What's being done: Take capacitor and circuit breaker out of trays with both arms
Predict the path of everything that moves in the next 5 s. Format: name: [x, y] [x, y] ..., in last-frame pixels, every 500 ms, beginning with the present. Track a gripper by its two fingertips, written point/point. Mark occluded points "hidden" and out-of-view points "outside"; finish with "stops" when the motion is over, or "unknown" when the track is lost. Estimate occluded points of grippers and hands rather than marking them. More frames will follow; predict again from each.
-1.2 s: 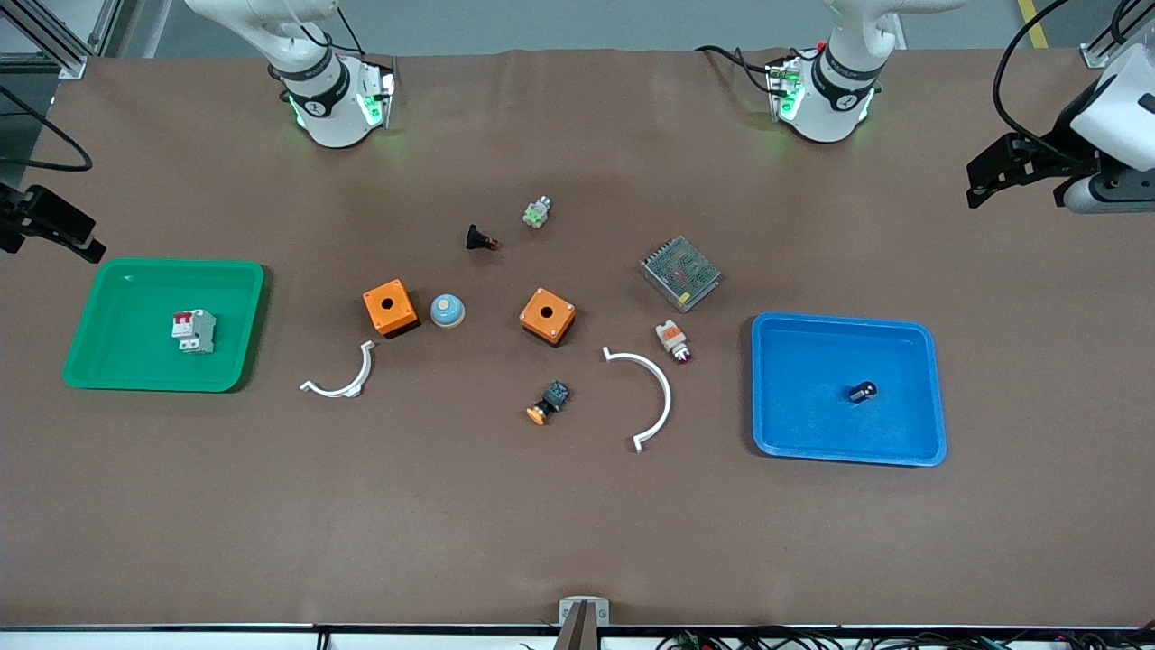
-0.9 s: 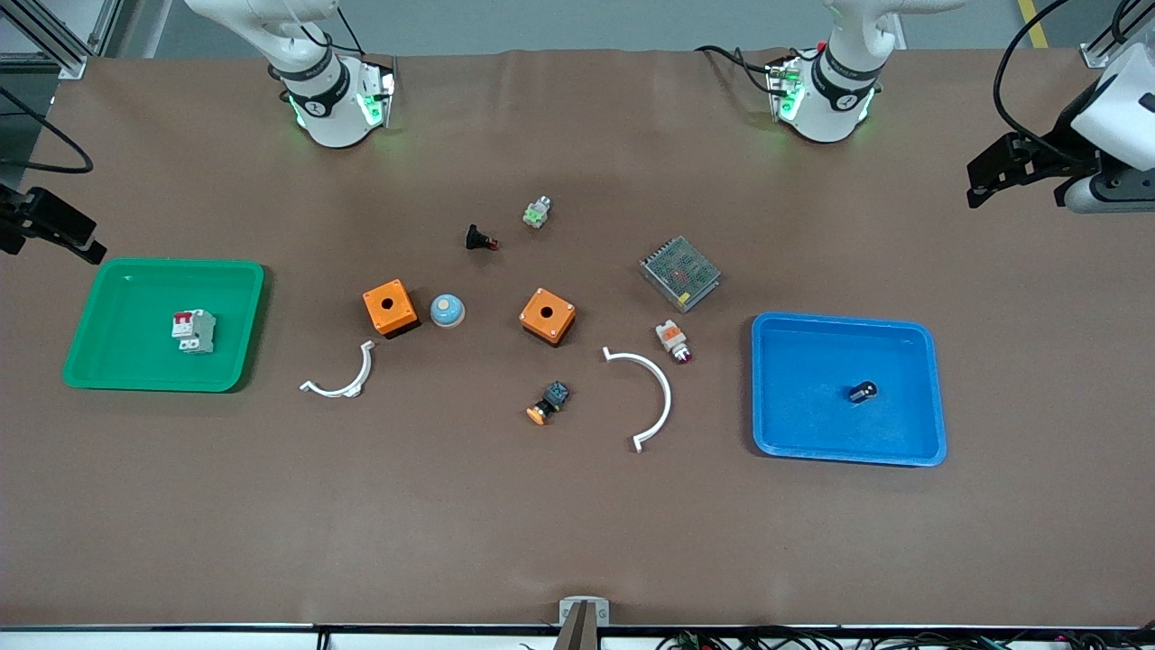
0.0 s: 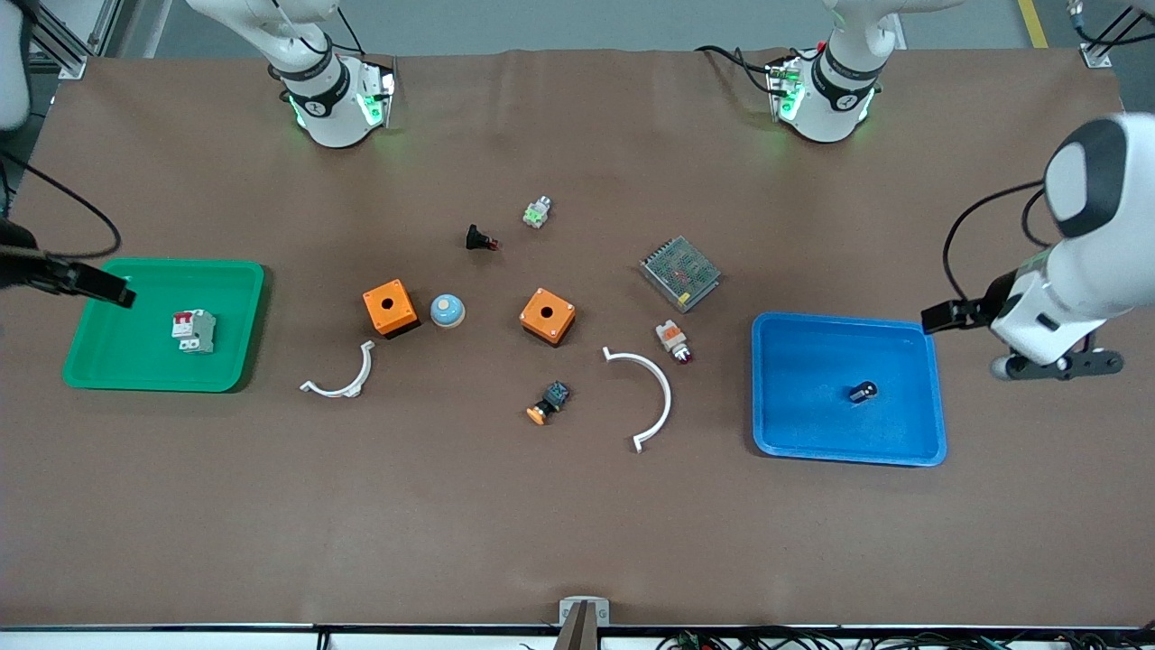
white and red circuit breaker: [193, 330] [193, 330] [193, 330] [193, 330] [215, 343] [253, 365] [316, 391] [380, 414] [388, 421] stops
small black capacitor: [861, 392] [861, 392] [861, 392] [861, 392] [861, 392] [861, 392] [862, 393] [831, 387] [734, 358] [653, 323] hidden
robot's left gripper: [926, 330]/[987, 325] [889, 361]/[942, 356] [859, 374]/[909, 371] [854, 385]/[902, 382] [850, 389]/[898, 386] [846, 394]/[885, 391] [854, 394]/[871, 393] [849, 403]/[867, 403] [735, 370]/[753, 369] [636, 314]/[653, 308] [605, 297]/[619, 290]
robot's right gripper: [67, 289]/[132, 301] [129, 321]/[184, 326] [144, 327]/[192, 324] [174, 331]/[208, 328] [181, 332]/[200, 331] [206, 354]/[226, 358] [308, 389]/[325, 399] [379, 410]/[393, 423] [343, 409]/[376, 441] [167, 386]/[220, 401] [56, 323]/[125, 327]

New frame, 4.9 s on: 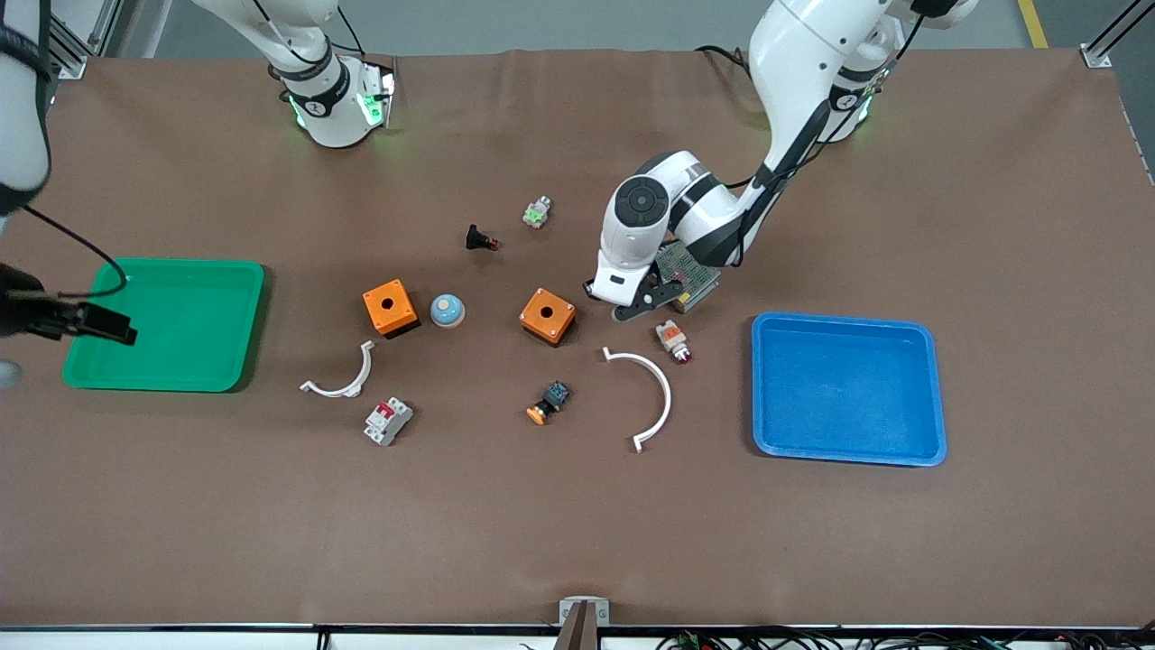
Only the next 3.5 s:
robot's left gripper: [606, 296]/[621, 289] [597, 308]/[623, 295] [684, 361]/[733, 334] [856, 348]/[919, 327] [933, 272]/[1010, 263] [957, 234]/[1032, 228] [952, 231]/[1027, 226] [945, 224]/[1020, 221]
robot's right gripper: [64, 333]/[131, 338] [39, 284]/[109, 290] [40, 276]/[110, 281] outside/[67, 279] [7, 270]/[81, 277] [34, 268]/[106, 274] [42, 267]/[113, 275] [47, 249]/[121, 255]

